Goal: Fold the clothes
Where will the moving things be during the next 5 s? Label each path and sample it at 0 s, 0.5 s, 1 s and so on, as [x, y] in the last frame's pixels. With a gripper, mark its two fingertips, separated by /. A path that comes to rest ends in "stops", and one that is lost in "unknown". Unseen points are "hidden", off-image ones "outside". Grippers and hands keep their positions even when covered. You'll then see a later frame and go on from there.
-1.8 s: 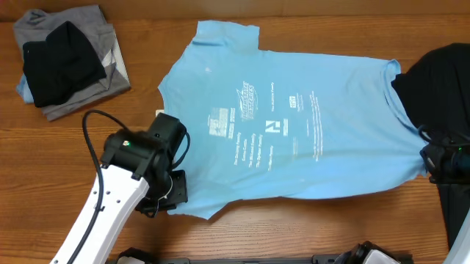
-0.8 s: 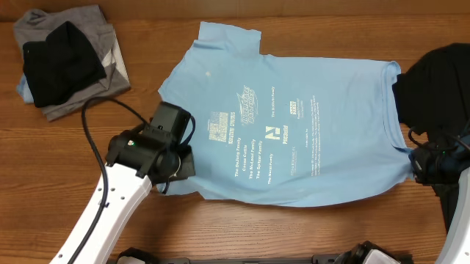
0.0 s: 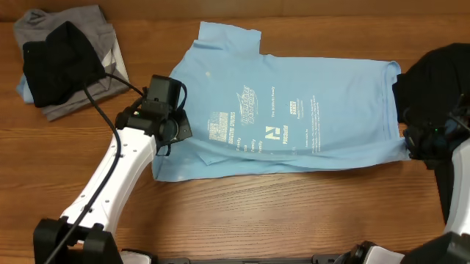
robot's left gripper: [173, 130]/[175, 129] [177, 108]/[179, 107] [168, 116]/[194, 108] [173, 132]/[196, 125] [201, 154]/[218, 148] [203, 152]/[217, 147] [207, 151]/[213, 149] [210, 143]/[211, 142] [213, 134]/[213, 134] [219, 103]/[224, 101] [194, 122]/[220, 113]
robot's right gripper: [406, 142]/[406, 143] [402, 131]/[403, 132] [391, 113]/[410, 143] [388, 107]/[410, 138] [372, 110]/[397, 139] [373, 111]/[399, 139] [373, 111]/[399, 139] [374, 111]/[399, 140] [375, 111]/[400, 139] [375, 108]/[401, 137] [366, 122]/[391, 149]

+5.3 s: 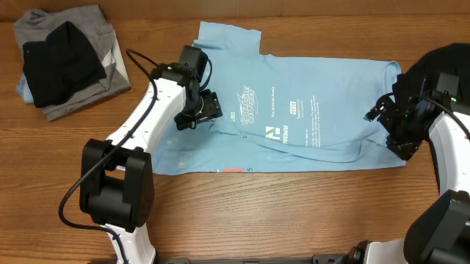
robot's left gripper: [193, 123]/[216, 114] [201, 132]/[220, 122] [209, 126]/[216, 122] [210, 119]/[216, 116] [213, 104]/[217, 102] [171, 119]/[190, 107] [185, 123]/[203, 111] [193, 122]/[210, 110] [194, 124]/[210, 112] [196, 118]/[207, 110] [201, 106]/[203, 104]
robot's right gripper: [364, 119]/[388, 146] [363, 120]/[387, 147] [363, 120]/[387, 147] [364, 117]/[388, 143] [361, 123]/[384, 149] [360, 125]/[383, 151] stops

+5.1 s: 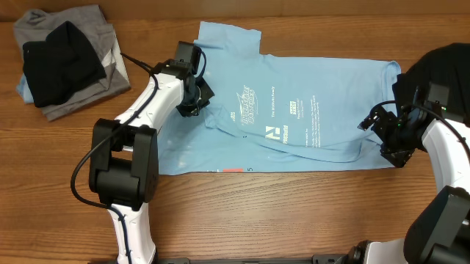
robot's left gripper: [201, 102]/[203, 100] [194, 101]/[209, 93] [209, 126]/[230, 119] [199, 128]/[216, 119] [207, 121]/[211, 119] [216, 109]/[216, 109] [208, 113]/[227, 101] [200, 113]/[219, 102] [207, 129]/[224, 120] [213, 123]/[219, 120] [216, 117]/[216, 117]

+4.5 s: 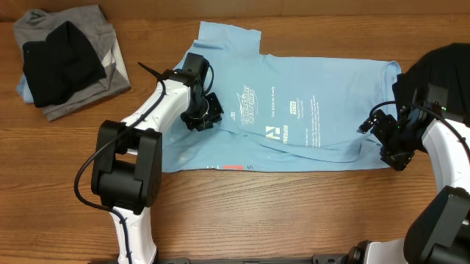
light blue t-shirt: [272, 110] [272, 110] [272, 110] [272, 110] [272, 110] [272, 110] [272, 110] [272, 110] [272, 109] [266, 110] [259, 110]
robot's left gripper: [212, 124]/[219, 120] [216, 118]/[216, 118] [216, 100]/[229, 94] [202, 119]/[216, 113] [190, 136]/[206, 131] [190, 143]/[206, 138] [190, 143]/[206, 138] [190, 143]/[206, 138] [189, 143]/[205, 139] [186, 142]/[199, 138] [154, 142]/[164, 136]
robot's right gripper: [358, 132]/[382, 158] [358, 132]/[382, 158] [358, 131]/[382, 157] [356, 139]/[381, 166] [358, 137]/[374, 154] [351, 141]/[367, 158] [352, 143]/[364, 156] [355, 149]/[359, 154] [363, 136]/[363, 136] [358, 118]/[377, 144] [368, 130]/[379, 141]

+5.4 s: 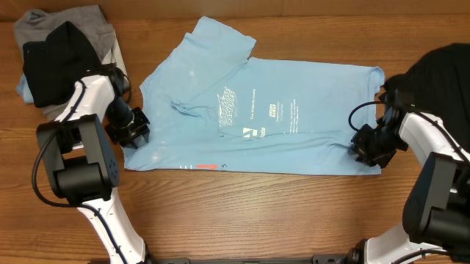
robot's left gripper: [137, 146]/[146, 140] [127, 149]/[136, 143] [120, 130]/[128, 124] [173, 133]/[183, 129] [173, 136]/[185, 132] [173, 136]/[185, 132] [173, 136]/[185, 132] [171, 136]/[182, 132] [166, 133]/[176, 130] [159, 132]/[164, 130] [149, 143]/[149, 143]
robot's right gripper: [351, 154]/[357, 160] [361, 162]/[362, 164] [368, 152]/[380, 165] [360, 141]/[373, 156] [360, 142]/[369, 153] [360, 146]/[365, 152] [369, 140]/[369, 141] [380, 134]/[381, 135] [398, 130]/[398, 130] [360, 161]/[360, 161] [360, 164]/[360, 164]

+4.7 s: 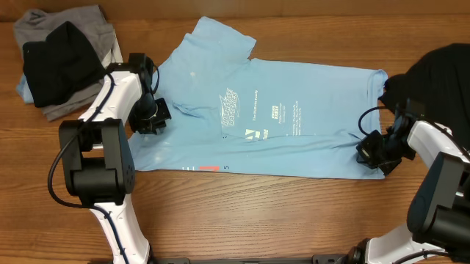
robot's left gripper: [157, 131]/[161, 129] [135, 154]/[135, 153] [120, 140]/[121, 139] [186, 109]/[197, 106] [196, 119]/[196, 119] [199, 103]/[200, 103] [182, 88]/[190, 84] [170, 10]/[193, 5] [181, 29]/[203, 26] [186, 33]/[205, 31] [189, 42]/[205, 40]
robot's right gripper: [360, 162]/[360, 162] [361, 167]/[361, 167] [372, 164]/[381, 177] [347, 142]/[369, 170] [350, 143]/[368, 163] [350, 144]/[368, 164] [352, 143]/[372, 166] [369, 98]/[393, 123] [385, 54]/[409, 77] [359, 69]/[386, 89] [359, 73]/[387, 92]

